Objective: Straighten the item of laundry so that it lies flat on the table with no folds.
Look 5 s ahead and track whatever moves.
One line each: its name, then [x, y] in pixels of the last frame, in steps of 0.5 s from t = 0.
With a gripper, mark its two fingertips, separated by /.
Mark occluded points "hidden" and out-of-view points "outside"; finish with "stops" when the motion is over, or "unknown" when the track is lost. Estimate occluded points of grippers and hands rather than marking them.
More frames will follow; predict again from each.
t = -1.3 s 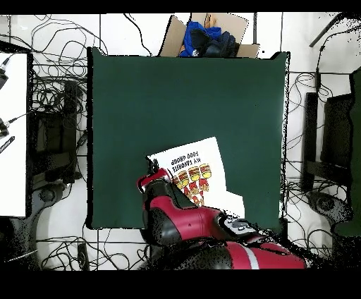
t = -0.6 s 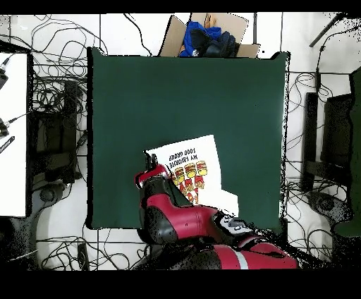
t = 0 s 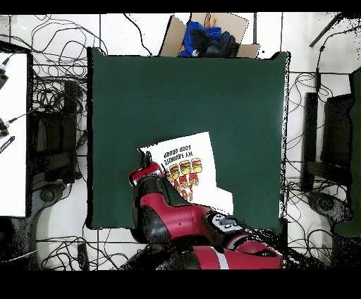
gripper: [144, 154]/[144, 154] [144, 154]/[144, 154] [139, 156]/[148, 152] [139, 155]/[149, 151] [158, 171]/[168, 166] [187, 190]/[197, 185] [198, 189]/[208, 184] [205, 183]/[215, 178] [203, 171]/[212, 165] [200, 167]/[208, 162] [202, 174]/[210, 169]

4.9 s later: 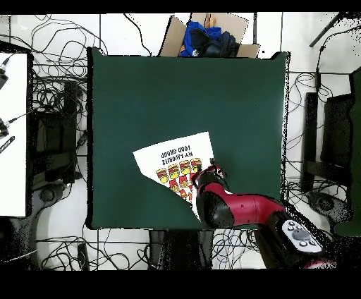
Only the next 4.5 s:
gripper: [200, 171]/[208, 166] [203, 173]/[211, 168] [203, 172]/[211, 167] [203, 172]/[211, 167] [205, 171]/[209, 169] [207, 171]/[207, 171] [208, 170]/[208, 170] [213, 171]/[213, 171] [219, 170]/[219, 170] [218, 164]/[218, 164]

